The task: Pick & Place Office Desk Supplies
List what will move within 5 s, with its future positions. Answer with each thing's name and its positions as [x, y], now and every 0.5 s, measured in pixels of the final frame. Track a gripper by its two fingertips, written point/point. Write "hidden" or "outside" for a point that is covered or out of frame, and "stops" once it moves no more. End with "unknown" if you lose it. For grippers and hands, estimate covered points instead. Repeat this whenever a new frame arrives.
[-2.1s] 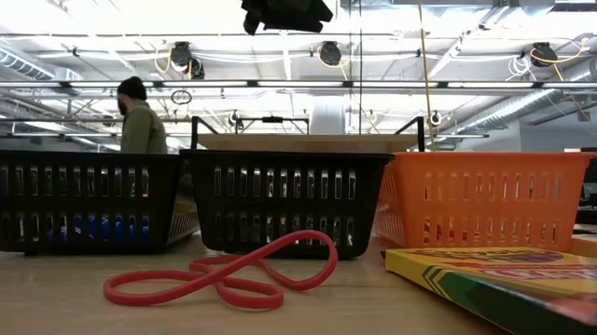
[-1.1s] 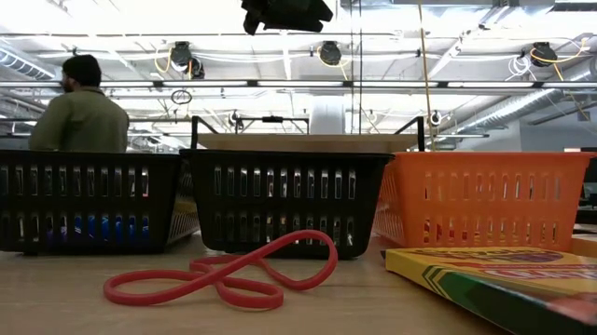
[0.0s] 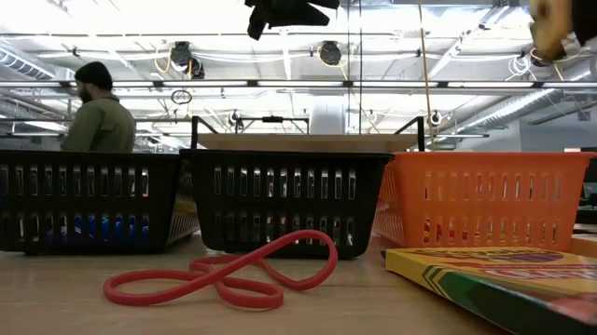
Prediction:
yellow spiral wrist coil: [550, 24] hidden hidden hidden [408, 2] [414, 1] [419, 1] [413, 1] stops
robot's left gripper: [328, 19]/[337, 4] outside outside outside outside outside outside outside outside outside outside
robot's right gripper: [536, 27]/[536, 27] outside outside outside outside outside outside outside outside stops

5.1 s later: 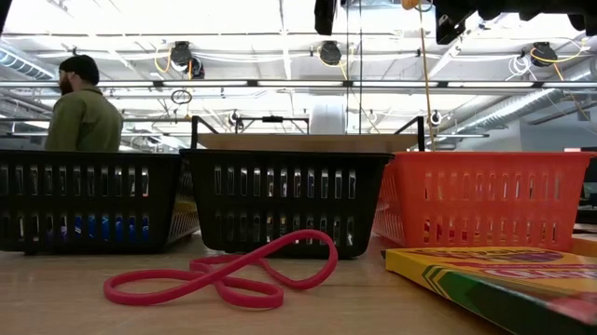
yellow spiral wrist coil: [410, 1] [424, 1] [413, 2] [378, 3] [281, 38] [187, 70] [139, 116] [129, 188] stops
robot's left gripper: outside outside outside outside outside [185, 55]/[185, 55] [139, 47]/[139, 40] [186, 52]/[189, 36] outside outside [307, 5]/outside
robot's right gripper: outside outside outside outside outside/[408, 0] outside/[408, 4] outside/[408, 5] outside/[409, 8] outside/[500, 17] outside outside

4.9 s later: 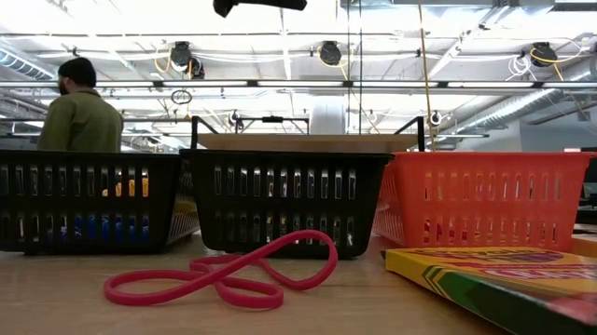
robot's left gripper: [306, 4]/outside outside outside outside outside outside outside outside outside outside outside

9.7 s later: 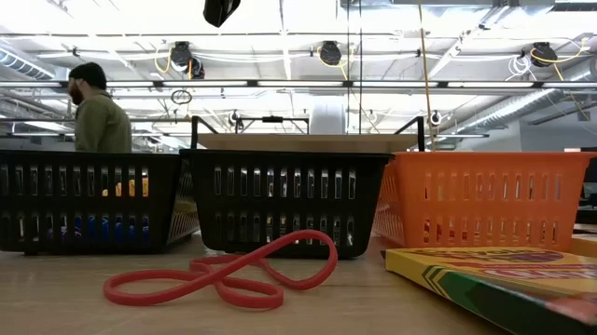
red spiral wrist coil: hidden hidden hidden hidden hidden [479, 1] [468, 1] [453, 2] [445, 0] [440, 0] [435, 1]

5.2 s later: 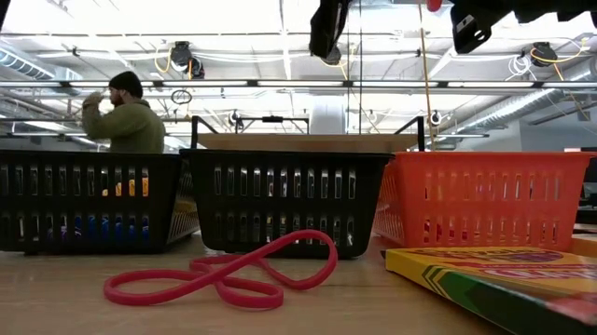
red spiral wrist coil: [434, 1] [422, 8] [271, 16] [138, 10] [97, 77] [81, 186] [91, 199] stops
robot's left gripper: outside outside [289, 21]/[290, 18] outside [123, 23]/[121, 7] [205, 52]/[210, 41] [225, 66]/[229, 56] [59, 65]/[45, 42] outside outside outside
robot's right gripper: outside outside outside/[429, 16] outside outside outside outside outside outside/[416, 7] outside/[417, 17] [435, 0]/[417, 17]

